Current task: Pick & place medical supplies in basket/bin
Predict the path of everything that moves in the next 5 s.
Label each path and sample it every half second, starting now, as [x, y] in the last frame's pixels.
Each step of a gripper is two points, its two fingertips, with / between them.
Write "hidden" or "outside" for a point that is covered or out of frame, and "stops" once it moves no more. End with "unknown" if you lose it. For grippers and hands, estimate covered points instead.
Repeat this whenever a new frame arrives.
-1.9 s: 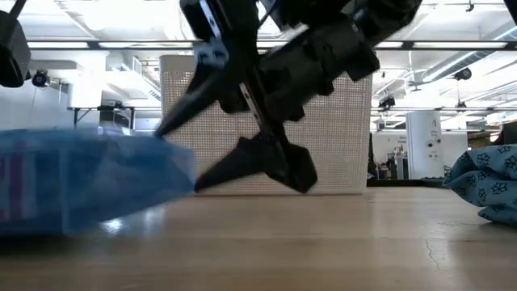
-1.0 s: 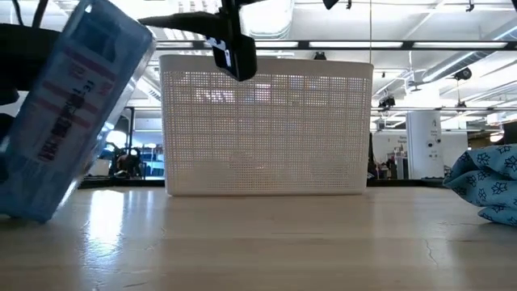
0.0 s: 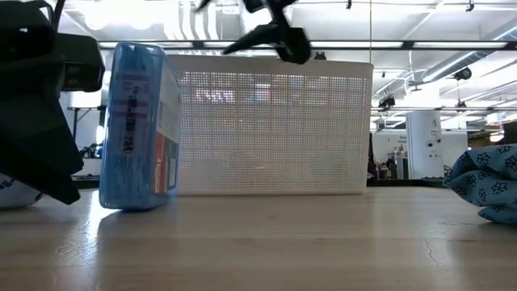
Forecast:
blue plastic-wrapped pack: [140, 126] [140, 126] [146, 127] [159, 101] [176, 58] hidden hidden hidden hidden hidden hidden
white patterned packet: [15, 186] [15, 186] [15, 186] hidden hidden hidden [2, 176] hidden hidden hidden [179, 3]
robot's left gripper: [77, 193]/[81, 169] [80, 190]/[84, 159] [87, 185]/[94, 153] [71, 190]/[69, 162] [35, 200]/[31, 176] [39, 179]/[32, 145] [41, 124]/[38, 113] outside outside outside outside
robot's right gripper: [200, 19]/[224, 54] [144, 31]/[189, 84] [124, 55]/[176, 99] [163, 91]/[208, 120] [182, 79]/[202, 95] outside [269, 39]/[286, 49] [298, 82]/[314, 82] [296, 83]/[310, 84] [299, 71]/[312, 73] [331, 16]/[343, 24]

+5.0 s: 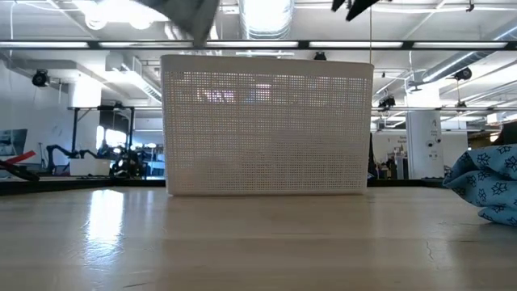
robot's left gripper: outside [226, 6]/[227, 5] outside outside outside outside [112, 5]/outside [120, 29]/[112, 18] [127, 40]/[121, 30] [132, 51]/[127, 42] [129, 54]/[123, 44]
robot's right gripper: [331, 16]/[343, 24] [362, 16]/[377, 22] [365, 43]/[373, 53] outside outside outside/[443, 22] outside/[417, 12] [425, 1]/[412, 26] [418, 28]/[403, 50] [416, 64]/[403, 82] [417, 59]/[403, 78]

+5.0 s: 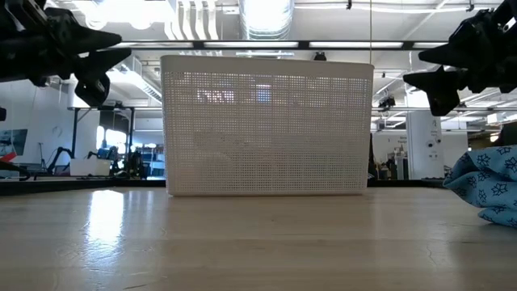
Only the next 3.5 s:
robot's left gripper: [129, 54]/[123, 44] [136, 64]/[133, 56] [141, 82]/[139, 75] [144, 104]/[142, 98] [143, 122]/[143, 116] [142, 131]/[142, 126] stops

